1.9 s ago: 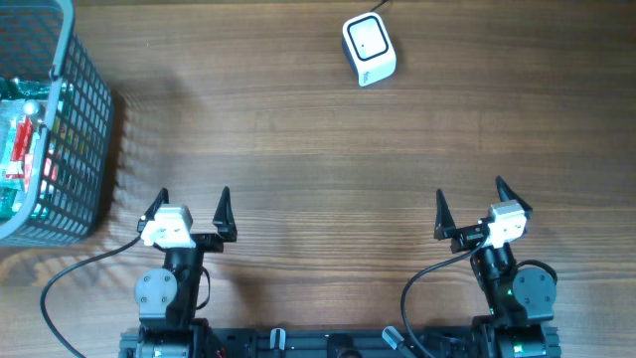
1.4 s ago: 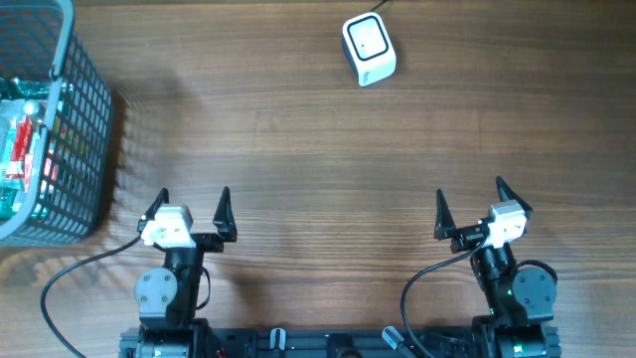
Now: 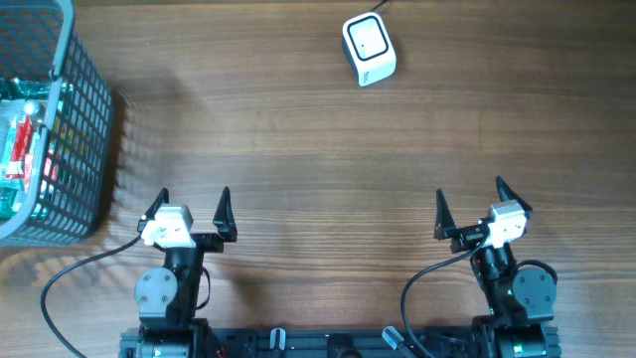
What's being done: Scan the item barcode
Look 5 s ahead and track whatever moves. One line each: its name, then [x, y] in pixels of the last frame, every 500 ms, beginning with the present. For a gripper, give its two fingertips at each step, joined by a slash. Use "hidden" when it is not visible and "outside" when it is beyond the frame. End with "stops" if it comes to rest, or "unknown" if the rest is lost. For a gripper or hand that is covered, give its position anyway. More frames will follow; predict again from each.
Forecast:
robot's left gripper: [169, 190]/[221, 189] [169, 190]/[221, 189] [169, 190]/[221, 189] [169, 190]/[221, 189] [169, 190]/[221, 189] [168, 189]/[221, 189] [148, 173]/[212, 182] [123, 131]/[197, 142] [56, 85]/[133, 72] outside outside/[23, 139]

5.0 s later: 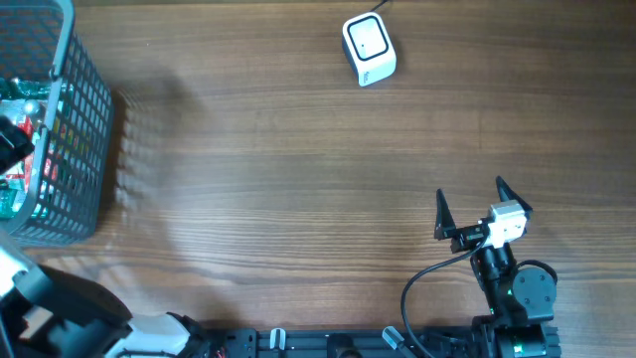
robot's left gripper: outside/[23, 139] outside/[48, 154] [14, 180]/[63, 162] [32, 184]/[77, 167] [40, 179]/[70, 169] [19, 165]/[48, 156] outside outside outside outside/[13, 128] outside/[30, 132]

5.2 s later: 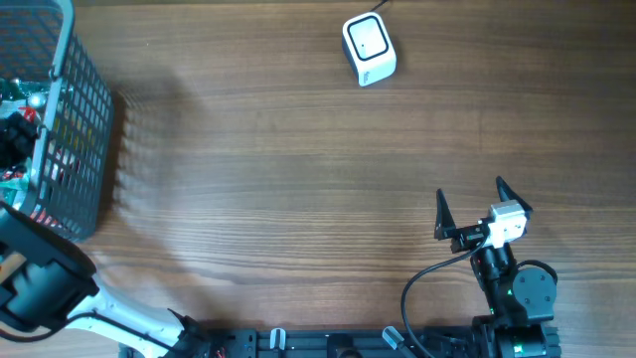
small jar with green lid: [47, 152] [48, 156] [50, 161] [52, 164] [52, 164] [52, 164] [39, 158] [19, 123] [57, 76] [223, 80] [322, 127]
robot's left gripper: [4, 161]/[39, 132] [18, 154]/[50, 128] [29, 157]/[59, 133] [29, 160]/[60, 135] [36, 167]/[65, 142] [52, 173]/[74, 152] [45, 167]/[66, 148] outside [47, 70]/[82, 59] [212, 64]/[242, 69] [315, 112]/[338, 126]

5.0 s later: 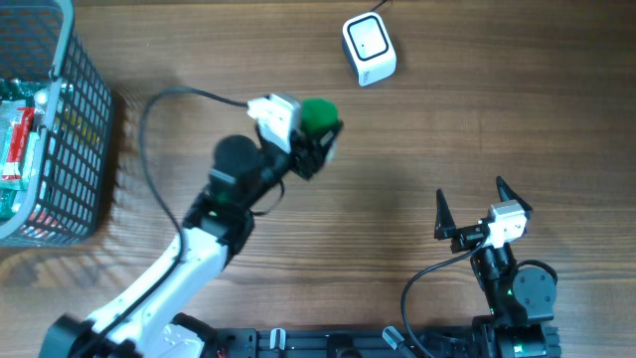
small jar with green lid: [320, 124] [343, 161] [349, 187] [352, 191] [356, 189] [356, 189] [356, 189] [356, 189] [356, 189] hidden hidden
robot's left gripper: [310, 107]/[334, 120] [345, 135]/[363, 150] [356, 154]/[369, 171] [357, 130]/[373, 153] [309, 117]/[331, 124] [264, 108]/[302, 106] [312, 131]/[361, 146] [347, 171]/[390, 192] [342, 181]/[375, 198] [348, 184]/[366, 192] [338, 187]/[377, 190]

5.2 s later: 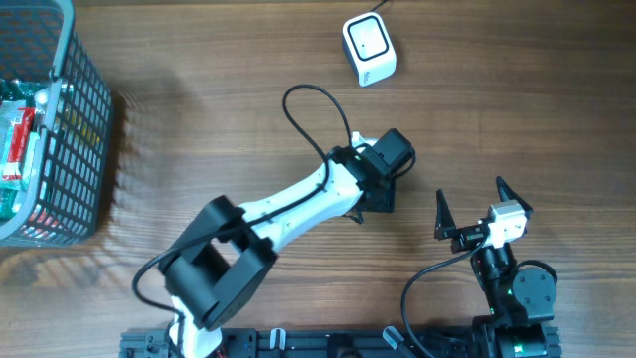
robot's left gripper: [346, 193]/[382, 197] [360, 184]/[388, 187] [363, 181]/[390, 184] [373, 167]/[402, 170] [378, 174]/[414, 181] [374, 157]/[421, 167] [207, 24]/[269, 16] outside/[27, 18] outside/[36, 69] [27, 129]/[65, 94] [43, 130]/[70, 106]

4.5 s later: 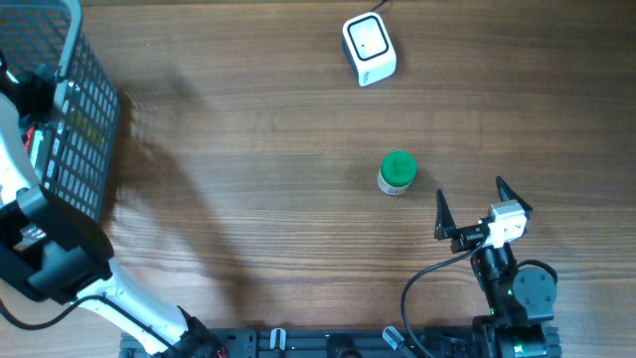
yellow bottle with silver cap: [72, 117] [72, 117] [52, 90] [33, 63] [14, 36] [168, 88] [323, 139] [340, 148] [350, 154] stops
robot's left gripper: [27, 129]/[65, 94] [43, 130]/[70, 106] [52, 122]/[63, 112] outside outside/[0, 27] [194, 71]/[210, 67] [314, 121]/[329, 120] [351, 134]/[366, 134] [341, 139]/[368, 140] [333, 121]/[382, 128] outside

